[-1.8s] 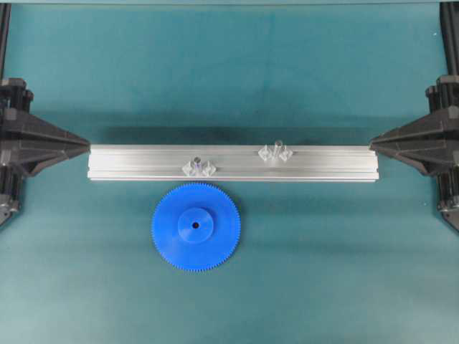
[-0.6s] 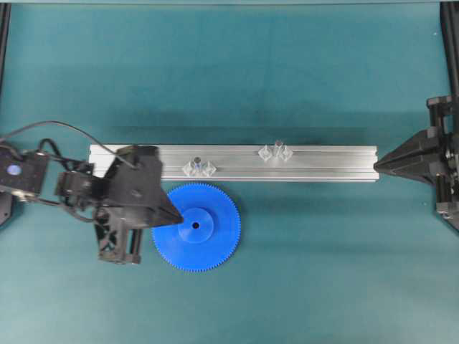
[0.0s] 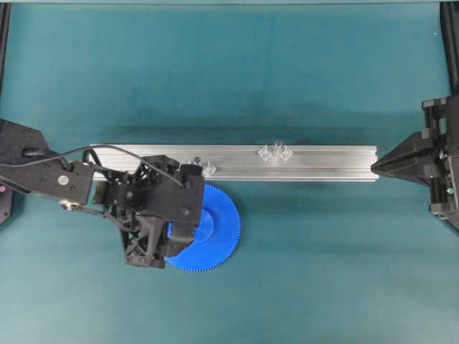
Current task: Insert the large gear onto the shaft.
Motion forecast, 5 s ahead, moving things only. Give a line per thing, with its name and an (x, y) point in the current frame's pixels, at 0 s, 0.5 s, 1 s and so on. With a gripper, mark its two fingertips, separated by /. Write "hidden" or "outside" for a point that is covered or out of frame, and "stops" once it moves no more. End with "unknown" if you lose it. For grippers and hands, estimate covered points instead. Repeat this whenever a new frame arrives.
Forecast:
large blue gear: (196, 226) (196, 226) (196, 226) (196, 226) (196, 226) (196, 226) (196, 226) (212, 217) (232, 206) (251, 194) (262, 176)
left gripper: (187, 201)/(179, 245) (195, 205)/(188, 248) (199, 208)/(193, 239) (199, 209)/(193, 241) (199, 210)/(192, 244) (199, 211)/(192, 244) (199, 211)/(192, 243) (213, 202)/(207, 234) (231, 191)/(225, 223) (248, 179)/(243, 212) (260, 160)/(256, 194)
right gripper: (371, 166)/(371, 171) (372, 171)/(372, 175) (372, 171)/(372, 176) (373, 172)/(373, 177) (373, 173)/(373, 178) (373, 173)/(373, 178) (372, 173)/(372, 178) (374, 173)/(374, 177) (375, 173)/(375, 177) (377, 172)/(377, 176) (379, 171)/(379, 176)

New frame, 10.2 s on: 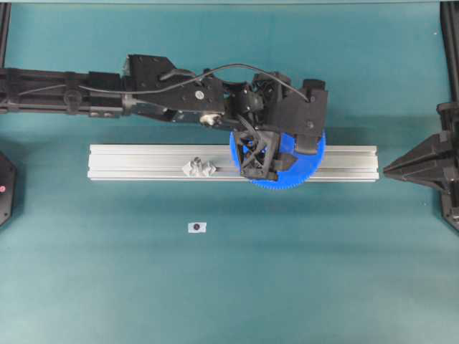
left gripper: (288, 126)/(285, 161) (289, 127)/(286, 161) (291, 128)/(289, 162) (293, 127)/(290, 161) (294, 126)/(292, 161) (300, 122)/(297, 158) (292, 119)/(289, 149) (276, 133)/(275, 147) stops

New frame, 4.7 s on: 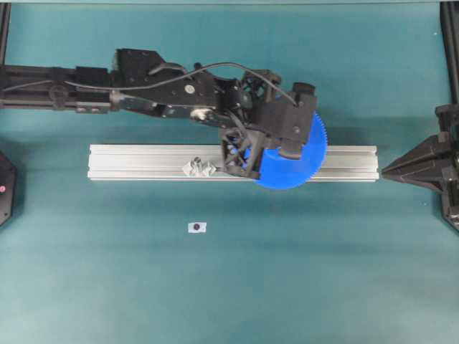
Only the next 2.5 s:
left gripper: (275, 131)/(273, 143) (280, 132)/(278, 144) (282, 132)/(280, 145) (281, 132)/(279, 147) (281, 127)/(278, 153) (281, 122)/(277, 159)

